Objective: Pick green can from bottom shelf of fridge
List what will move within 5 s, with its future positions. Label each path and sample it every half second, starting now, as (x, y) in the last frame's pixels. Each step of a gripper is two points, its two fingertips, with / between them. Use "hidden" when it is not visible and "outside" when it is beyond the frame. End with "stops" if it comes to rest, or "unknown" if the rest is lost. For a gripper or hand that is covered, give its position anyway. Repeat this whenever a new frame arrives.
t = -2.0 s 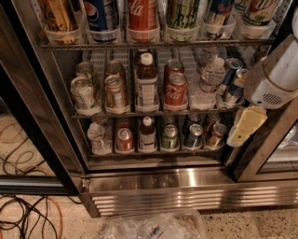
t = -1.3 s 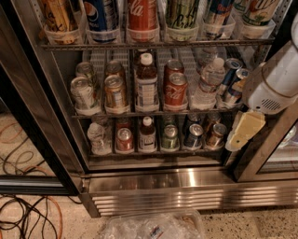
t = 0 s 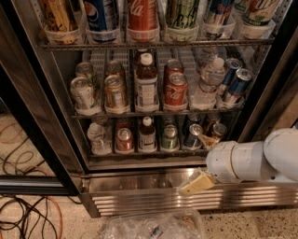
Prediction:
robot gripper: (179, 192)/(200, 136) (176, 188)/(198, 133) (171, 189)/(196, 136) (165, 188)/(194, 140) (165, 184)/(200, 144) (166, 180)/(206, 145) (165, 178)/(205, 147) (164, 175)/(205, 147) (160, 164)/(203, 146) (161, 163)/(205, 146) (157, 163)/(201, 148)

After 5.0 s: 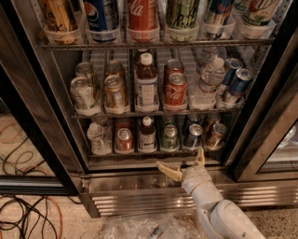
robot gripper: (157, 163)/(201, 148) (152, 165)/(195, 149) (149, 167)/(193, 150) (158, 158)/(181, 151) (164, 154)/(174, 151) (158, 156)/(180, 150) (156, 158)/(183, 149) (157, 155)/(184, 146) (161, 149)/(186, 141) (160, 146)/(183, 138) (158, 142)/(182, 135)

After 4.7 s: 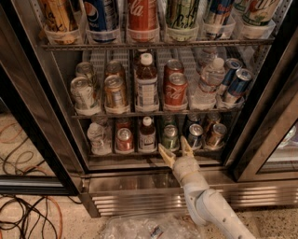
green can: (170, 137) (170, 137) (170, 137) (170, 137) (170, 137) (171, 137) (173, 137) (176, 136) (179, 136) (181, 137) (179, 148)
robot gripper: (159, 145)/(183, 137) (158, 141)/(181, 134) (157, 138)/(180, 132) (157, 136)/(180, 130) (159, 135)/(179, 130) (160, 135)/(179, 130) (162, 135)/(182, 129) (164, 136)/(185, 127) (168, 140)/(188, 126) (170, 147)/(189, 126) (167, 157)/(183, 134)

